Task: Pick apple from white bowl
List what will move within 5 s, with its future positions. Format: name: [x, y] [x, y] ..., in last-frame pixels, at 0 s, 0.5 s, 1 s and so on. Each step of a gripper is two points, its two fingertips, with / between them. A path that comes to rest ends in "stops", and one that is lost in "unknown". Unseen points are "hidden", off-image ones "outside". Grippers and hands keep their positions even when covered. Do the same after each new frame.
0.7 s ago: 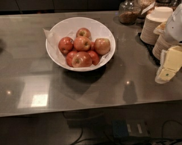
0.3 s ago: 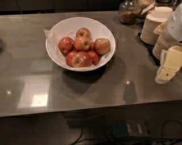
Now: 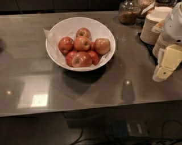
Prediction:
robot gripper: [156, 80]/[152, 30] [148, 74]/[143, 26] [139, 69]/[135, 24] [129, 64]/[127, 22] [120, 59]/[119, 20] [113, 58]/[113, 23] [106, 56]/[106, 26] [103, 57]/[103, 30] [100, 57]/[100, 33] [98, 58]/[98, 36] [97, 56]/[97, 39]

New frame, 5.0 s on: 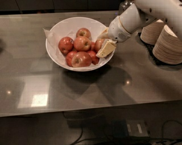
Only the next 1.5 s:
red-yellow apple: [103, 46] [103, 46] [103, 44] [103, 40]
robot gripper: [97, 56]/[97, 39] [97, 56]/[97, 39] [97, 54]/[97, 36] [98, 50]/[97, 32]

